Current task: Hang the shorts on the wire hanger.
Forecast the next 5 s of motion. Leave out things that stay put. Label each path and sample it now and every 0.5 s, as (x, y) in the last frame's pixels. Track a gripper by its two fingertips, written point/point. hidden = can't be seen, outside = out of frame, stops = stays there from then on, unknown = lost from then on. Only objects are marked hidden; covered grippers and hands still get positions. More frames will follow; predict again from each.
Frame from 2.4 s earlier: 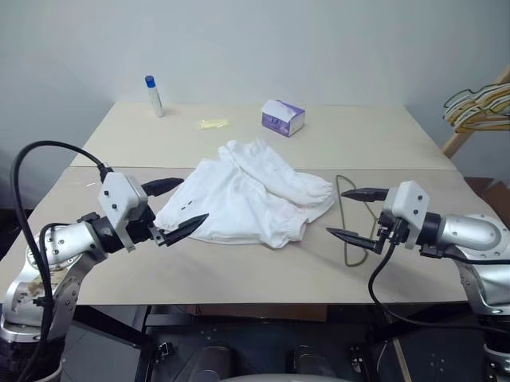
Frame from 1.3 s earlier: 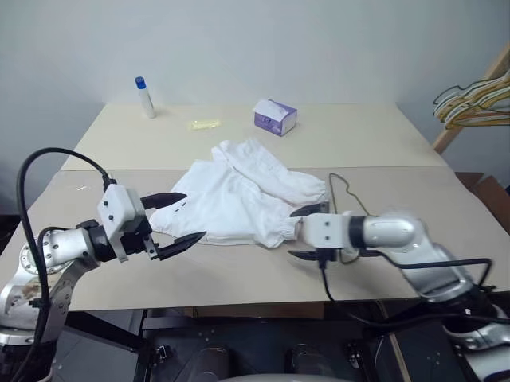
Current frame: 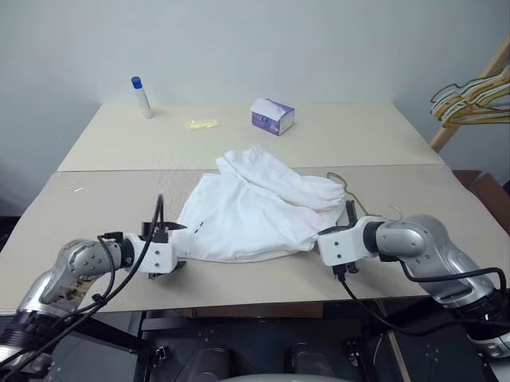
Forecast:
white shorts: (255, 210) (256, 209) (255, 213) (258, 227) (255, 84) (256, 129) (246, 184) (236, 220) (237, 213) stops
olive green wire hanger: (352, 216) (350, 218) (346, 217) (340, 216) (346, 215) (337, 214) (334, 213) stops
left gripper: (188, 228)/(186, 262) (189, 225)/(189, 240) (182, 237)/(184, 243) (187, 244)/(188, 251) outside (174, 97)/(172, 113) (172, 184)/(169, 195) (177, 271)/(172, 278) (187, 258)/(182, 263) stops
right gripper: (317, 233)/(319, 247) (311, 229)/(314, 238) (315, 231)/(317, 238) (327, 225)/(327, 233) (338, 60)/(340, 67) (324, 110)/(322, 117) (308, 183)/(309, 191) (298, 235)/(302, 243) (301, 193)/(296, 227) (323, 220)/(312, 251) (307, 228)/(300, 242)

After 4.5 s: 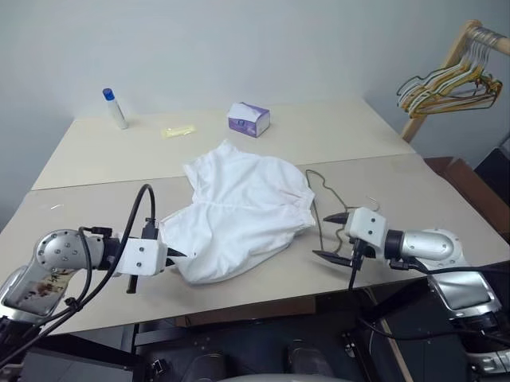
white shorts: (237, 214) (239, 214) (244, 218) (248, 222) (249, 222) (249, 221) (249, 219) (245, 219) stops
left gripper: (188, 255)/(182, 262) (186, 258)/(181, 264) (184, 258)/(179, 264) (182, 260)/(177, 266) (178, 264)/(175, 271) (179, 264)/(175, 271) (178, 263)/(175, 270) (183, 259)/(178, 266) (182, 262)/(176, 268) (172, 271)/(168, 278) (176, 270)/(171, 277)
right gripper: (323, 220)/(312, 251) (307, 228)/(300, 242) (312, 243)/(308, 249) (327, 249)/(323, 262) (340, 233)/(335, 270) (316, 240)/(316, 271) (318, 238)/(319, 257) (321, 242)/(324, 256) (322, 248)/(325, 255) (332, 254)/(333, 258) (320, 249)/(322, 257)

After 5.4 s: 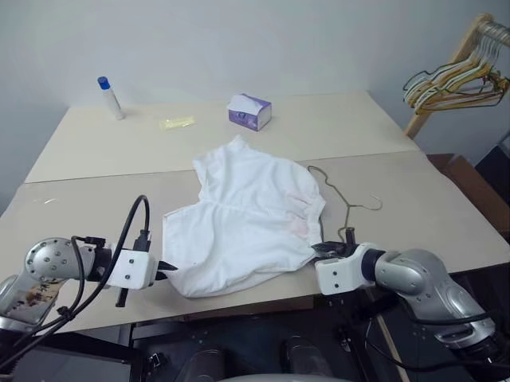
white shorts: (243, 221) (241, 187) (237, 145) (233, 102) (229, 173) (223, 218) (224, 233) (224, 236) (221, 239) stops
olive green wire hanger: (333, 208) (333, 208) (331, 208) (329, 208) (325, 207) (323, 208) (327, 209) (329, 210) (327, 209) (348, 202) (337, 149)
left gripper: (178, 269)/(174, 276) (171, 198)/(168, 206) (160, 109)/(160, 118) (149, 20)/(151, 30) (166, 192)/(165, 200) (179, 282)/(175, 289) (183, 267)/(180, 299) (185, 204)/(188, 251) (210, 181)/(216, 225) (223, 182)/(233, 223) (227, 160)/(242, 198)
right gripper: (311, 246)/(314, 256) (312, 198)/(313, 206) (312, 134)/(312, 143) (312, 71)/(310, 80) (295, 165)/(297, 172) (292, 223)/(296, 230) (310, 232)/(310, 255) (343, 223)/(328, 248) (338, 231)/(327, 244) (349, 224)/(347, 231) (368, 177)/(368, 181)

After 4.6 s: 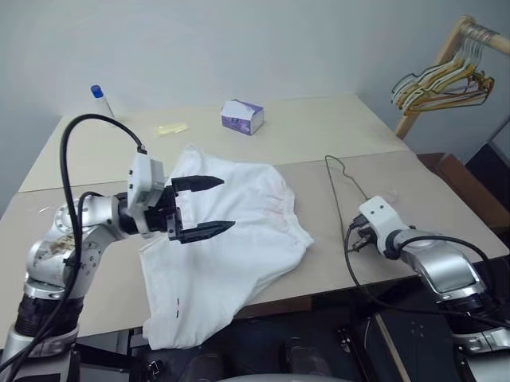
white shorts: (220, 240) (218, 241) (209, 244) (209, 244) (206, 244) (209, 244) (217, 240) (221, 239) (225, 238) stops
olive green wire hanger: (354, 200) (332, 137) (286, 171) (285, 174) (282, 172) (279, 176) (285, 182) (301, 188) (317, 195) (345, 209) (360, 223)
left gripper: (225, 181)/(236, 222) (228, 155)/(243, 192) (244, 168)/(254, 200) (244, 198)/(248, 218) (242, 203)/(243, 207) (238, 202)/(238, 206) (233, 197)/(234, 204) (228, 185)/(231, 203) (222, 173)/(228, 203) (222, 180)/(227, 218) (220, 194)/(225, 233)
right gripper: (354, 222)/(353, 227) (372, 166)/(372, 169) (335, 174)/(334, 177) (335, 174)/(334, 177) (334, 172)/(333, 176) (337, 173)/(329, 205) (337, 183)/(328, 217) (342, 206)/(336, 226) (347, 228)/(344, 236) (359, 250)/(357, 253) (366, 268)/(364, 271)

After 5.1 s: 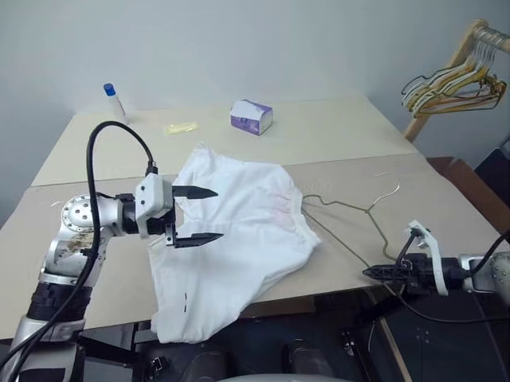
white shorts: (228, 237) (227, 237) (229, 236) (231, 232) (234, 226) (228, 237) (224, 243) (221, 247) (220, 247) (220, 242) (218, 242)
olive green wire hanger: (357, 225) (335, 215) (324, 207) (321, 188) (312, 169) (280, 175) (267, 185) (269, 194) (266, 194) (267, 164) (270, 158)
left gripper: (218, 194)/(224, 234) (217, 193)/(224, 232) (218, 189)/(225, 229) (218, 188)/(225, 228) (217, 171)/(224, 213) (215, 133)/(221, 180) (226, 160)/(222, 198) (214, 184)/(222, 201) (208, 183)/(218, 197) (204, 169)/(216, 181) (206, 167)/(218, 179)
right gripper: (363, 271)/(362, 273) (345, 261)/(343, 263) (337, 246)/(335, 248) (331, 228)/(330, 230) (332, 205)/(330, 208) (325, 195)/(323, 199) (320, 198)/(317, 202) (321, 206)/(319, 210) (320, 201)/(314, 216) (362, 189)/(341, 219) (287, 213)/(272, 216)

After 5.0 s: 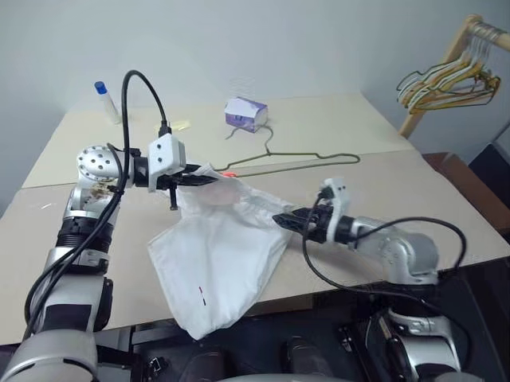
white shorts: (218, 242) (217, 242) (247, 237) (254, 237) (254, 236) (254, 236) (255, 238) (253, 247) (247, 250) stops
olive green wire hanger: (270, 158) (270, 158) (248, 175) (241, 180) (232, 177) (228, 181) (230, 183) (231, 192) (242, 195) (247, 195) (250, 196)
left gripper: (206, 167)/(218, 179) (206, 167)/(218, 179) (190, 181)/(202, 192) (186, 186)/(198, 197) (178, 192)/(191, 202) (178, 194)/(190, 205) (179, 190)/(191, 200) (182, 192)/(192, 204) (193, 194)/(201, 206) (196, 194)/(204, 206) (197, 193)/(205, 205)
right gripper: (287, 213)/(272, 216) (271, 219)/(269, 222) (312, 199)/(311, 202) (323, 197)/(321, 200) (324, 196)/(323, 199) (324, 194)/(322, 197) (325, 202)/(323, 205) (319, 227)/(316, 232) (315, 230)/(303, 241) (317, 206)/(296, 220) (305, 211)/(285, 220)

